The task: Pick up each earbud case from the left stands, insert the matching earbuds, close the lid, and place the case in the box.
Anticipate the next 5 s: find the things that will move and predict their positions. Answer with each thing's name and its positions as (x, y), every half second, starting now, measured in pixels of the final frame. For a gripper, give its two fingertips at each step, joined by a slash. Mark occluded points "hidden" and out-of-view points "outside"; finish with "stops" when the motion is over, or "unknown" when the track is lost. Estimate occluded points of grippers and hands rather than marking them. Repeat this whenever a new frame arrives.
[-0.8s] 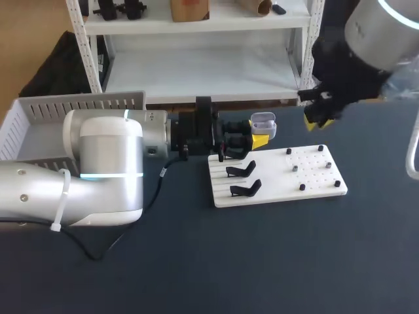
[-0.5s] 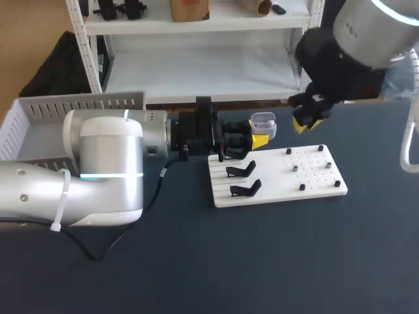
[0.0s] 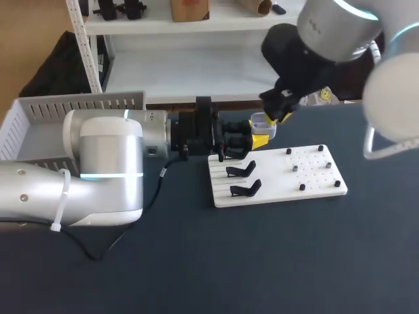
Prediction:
robot's right gripper: (271, 122)/(278, 119) (260, 120)/(266, 117) (258, 120)/(264, 117) (259, 123)/(265, 120) (258, 125)/(263, 121) (257, 125)/(263, 122) (255, 127)/(264, 121) (257, 124)/(266, 118) (268, 123)/(276, 118) (266, 127)/(274, 122) (261, 112)/(270, 107)

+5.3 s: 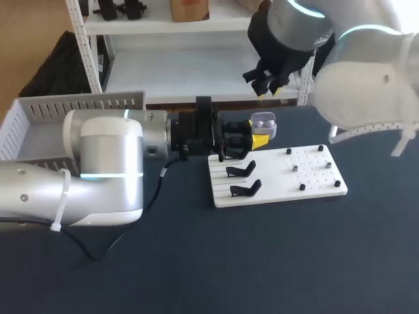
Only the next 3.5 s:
lavender earbud case: (263, 126) (263, 127) (264, 128) (260, 125) (227, 105) (154, 90) (129, 106) (104, 122)
robot's left gripper: (265, 130)/(267, 137) (265, 130)/(267, 137) (265, 130)/(267, 137) (265, 130)/(267, 137) (232, 103)/(234, 111) (144, 87)/(146, 94) (91, 108)/(95, 114) (96, 129)/(100, 134)
robot's right gripper: (262, 96)/(272, 92) (267, 111)/(277, 108) (272, 113)/(282, 110) (288, 89)/(301, 89) (305, 125)/(321, 126) (314, 136)/(330, 138) (318, 138)/(333, 139) (318, 139)/(331, 141)

